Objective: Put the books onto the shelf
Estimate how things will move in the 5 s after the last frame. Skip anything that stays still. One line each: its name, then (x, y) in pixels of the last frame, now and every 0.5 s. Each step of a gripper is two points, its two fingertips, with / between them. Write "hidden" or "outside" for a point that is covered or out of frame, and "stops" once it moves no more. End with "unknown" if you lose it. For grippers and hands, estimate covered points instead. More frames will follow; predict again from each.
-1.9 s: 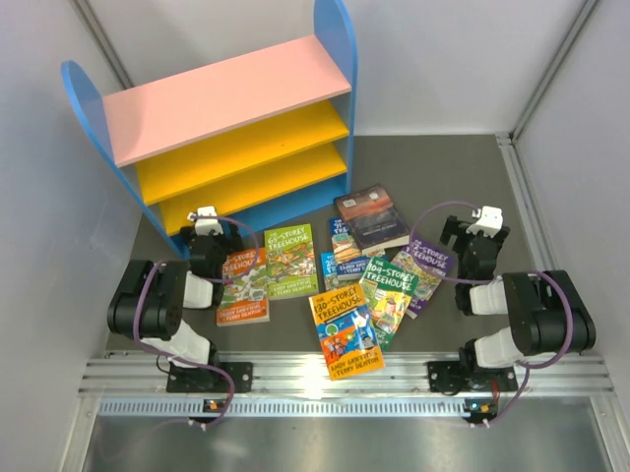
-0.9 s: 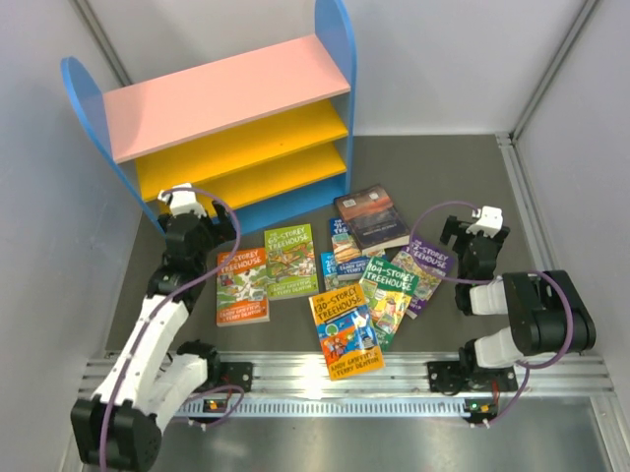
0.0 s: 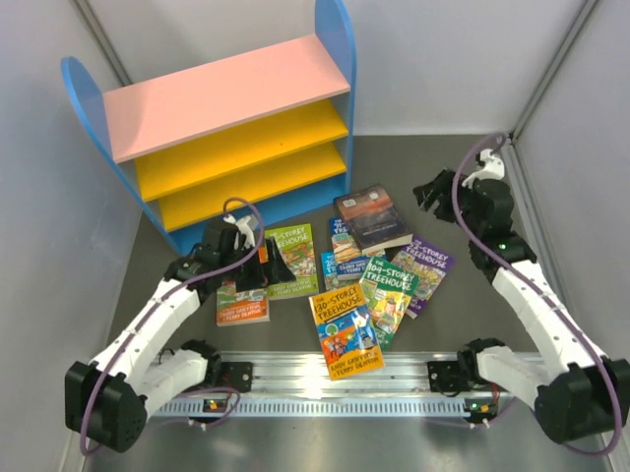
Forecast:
yellow 130-Storey Treehouse book: (346, 331) (346, 331) (350, 332) (351, 291) (344, 207) (328, 139) (312, 71) (307, 62) (303, 58) (299, 55) (298, 56)
robot's left gripper: (268, 285)/(294, 279) (288, 321)/(311, 314) (309, 317)/(329, 311) (328, 290)/(331, 289) (324, 158)/(329, 159) (274, 44)/(278, 42) (273, 44)/(276, 41) (267, 40)/(270, 36) (261, 38)/(264, 33) (243, 35)/(263, 17) (213, 63)/(243, 47)
robot's right gripper: (414, 190)/(436, 197) (366, 253)/(391, 261) (368, 275)/(393, 284) (370, 277)/(396, 286) (368, 247)/(390, 257) (379, 266)/(398, 279) (385, 276)/(405, 290) (384, 278)/(406, 293) (387, 282)/(408, 297) stops

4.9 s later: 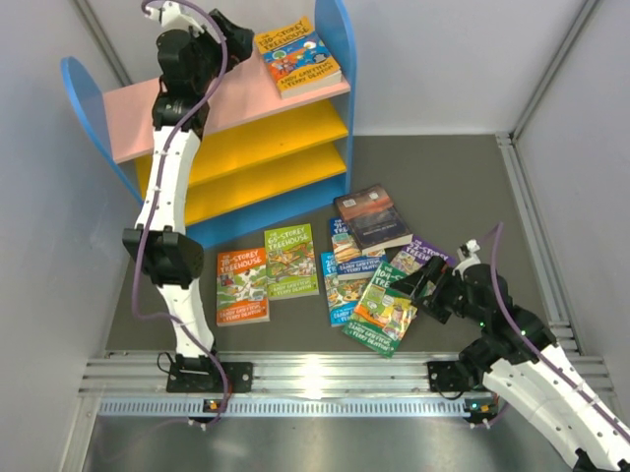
dark green 104-Storey Treehouse book: (384, 309) (384, 309) (379, 310) (381, 301) (397, 262) (393, 222) (373, 217) (372, 206) (340, 120) (300, 38) (294, 30)
robot's left gripper: (221, 48)/(249, 31) (214, 104)/(247, 90) (224, 108)/(258, 98) (225, 111)/(261, 101) (247, 110)/(282, 101) (312, 163)/(334, 168) (330, 205)/(339, 215) (344, 221)/(346, 223) (328, 143)/(333, 145) (277, 43)/(280, 40) (282, 49)/(284, 44)
robot's right gripper: (391, 284)/(411, 301) (391, 297)/(415, 316) (385, 307)/(407, 327) (384, 307)/(388, 311) (404, 260)/(409, 263) (395, 221)/(400, 223) (376, 214)/(381, 216) (372, 208)/(377, 210) (378, 204)/(400, 218) (382, 228)/(403, 244) (387, 231)/(407, 247)

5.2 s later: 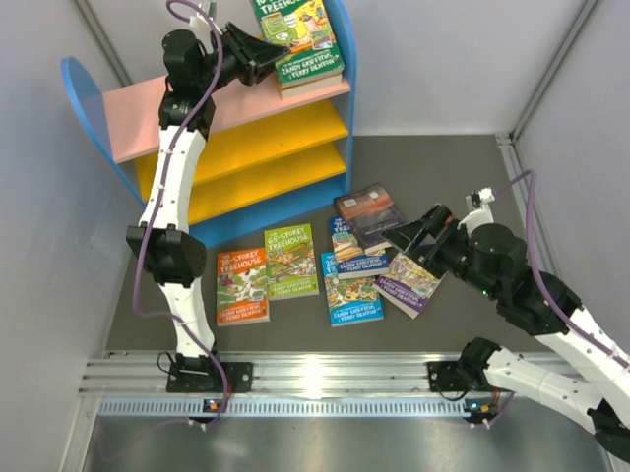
dark green 104-Storey Treehouse book: (298, 33) (293, 45) (297, 47) (300, 49) (300, 49) (300, 49) (300, 49) (298, 47) stops
dark book with sunset cover: (374, 217) (374, 217) (374, 217) (374, 217) (374, 217) (374, 217) (374, 217) (375, 213) (375, 202) (378, 146) (360, 96)
robot's left gripper: (285, 53)/(287, 48) (272, 61)/(286, 41) (268, 65)/(307, 65) (231, 61)/(274, 57) (184, 102)/(231, 91) (182, 160)/(227, 152) (173, 169)/(219, 162) (171, 178)/(217, 173) (200, 206)/(241, 205) (272, 219)/(297, 212) (268, 218)/(291, 213)
robot's right gripper: (383, 232)/(405, 248) (382, 236)/(404, 253) (374, 240)/(397, 257) (370, 243)/(393, 260) (369, 243)/(395, 264) (367, 234)/(390, 256) (372, 233)/(393, 257) (380, 229)/(391, 245) (394, 218)/(397, 221) (411, 201)/(415, 204) (383, 89)/(386, 92)

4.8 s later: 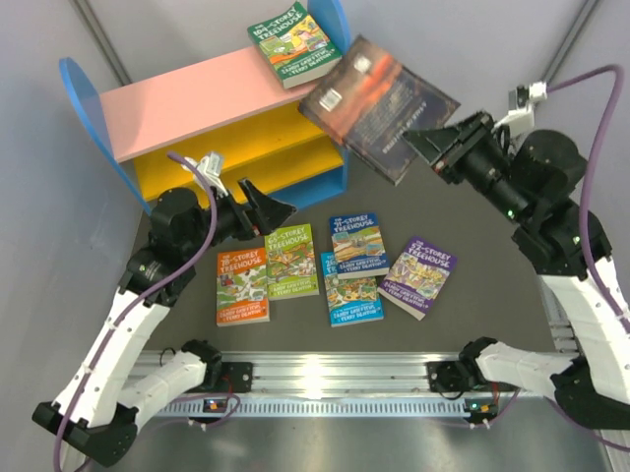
dark book with sunset cover: (379, 109) (320, 68) (292, 34) (301, 23) (293, 32) (295, 40) stops
dark blue 91-Storey Treehouse book: (358, 246) (358, 246) (358, 246) (358, 246) (358, 246) (358, 246) (358, 246) (358, 246) (352, 242) (342, 235) (331, 229)
robot's left gripper: (271, 213)/(295, 208) (253, 232)/(276, 227) (238, 242)/(265, 236) (233, 239)/(261, 233) (230, 239)/(259, 233) (225, 240)/(255, 234) (227, 240)/(258, 234) (255, 252)/(284, 248) (255, 253)/(283, 249) (244, 258)/(273, 253) (264, 243)/(291, 235)
robot's right gripper: (405, 134)/(408, 137) (311, 47)/(314, 51) (305, 58)/(308, 62) (310, 41)/(313, 46) (303, 51)/(305, 57) (310, 33)/(320, 68) (337, 37)/(349, 73) (388, 186)/(411, 210) (357, 238)/(380, 256) (362, 241)/(364, 243) (350, 218)/(353, 221)

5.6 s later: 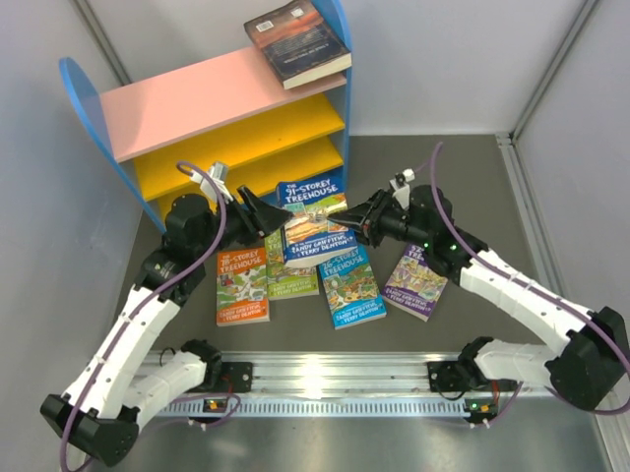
dark blue 91-Storey Treehouse book: (316, 220) (308, 210) (305, 207) (273, 171) (218, 119) (176, 86) (174, 86) (184, 94) (185, 93) (174, 96) (149, 104)
robot's left gripper: (281, 221)/(293, 215) (274, 215)/(291, 203) (286, 210)/(291, 205) (264, 190)/(272, 185) (211, 123)/(222, 119) (154, 89)/(162, 82) (148, 91)/(163, 78) (132, 103)/(166, 82) (137, 47)/(168, 21) (224, 62)/(247, 34) (199, 74)/(218, 39)
robot's right gripper: (329, 219)/(330, 223) (322, 213)/(322, 217) (320, 209)/(319, 214) (329, 183)/(324, 211) (341, 192)/(335, 219) (350, 202)/(347, 227) (360, 204)/(357, 229) (359, 204)/(356, 230) (358, 208)/(357, 232) (372, 212)/(371, 237) (383, 212)/(381, 237)

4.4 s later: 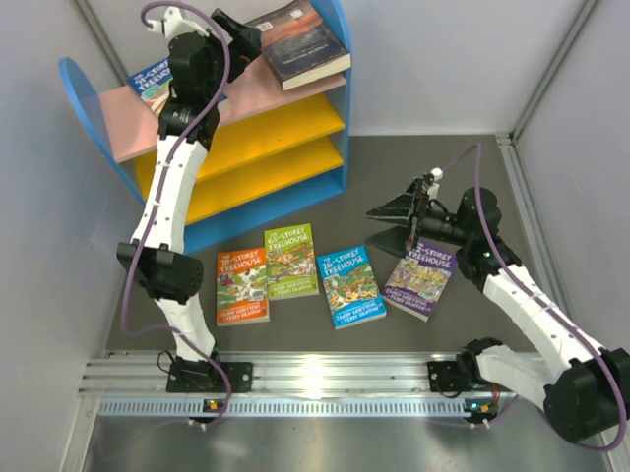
dark blue 91-Storey Treehouse book: (178, 94) (150, 104) (148, 105) stops
light blue 26-Storey Treehouse book: (351, 287) (351, 287) (351, 287) (351, 287) (350, 287) (344, 286) (342, 286) (336, 247) (332, 222) (331, 212) (284, 144)
robot's left gripper: (229, 55)/(254, 30) (206, 69)/(225, 35) (169, 72)/(192, 37) (234, 82)/(271, 64) (279, 241)/(313, 235) (295, 315)/(322, 304) (328, 311)/(348, 295) (297, 269)/(315, 255) (286, 250)/(307, 236) (307, 234)/(312, 231) (274, 172)/(288, 168)
robot's right gripper: (366, 213)/(366, 238) (383, 211)/(381, 236) (382, 215)/(381, 239) (371, 239)/(386, 260) (363, 270)/(386, 284) (351, 278)/(375, 286) (358, 280)/(360, 281) (355, 243)/(358, 244) (343, 217)/(345, 218) (344, 214)/(346, 216) (319, 151)/(320, 153)

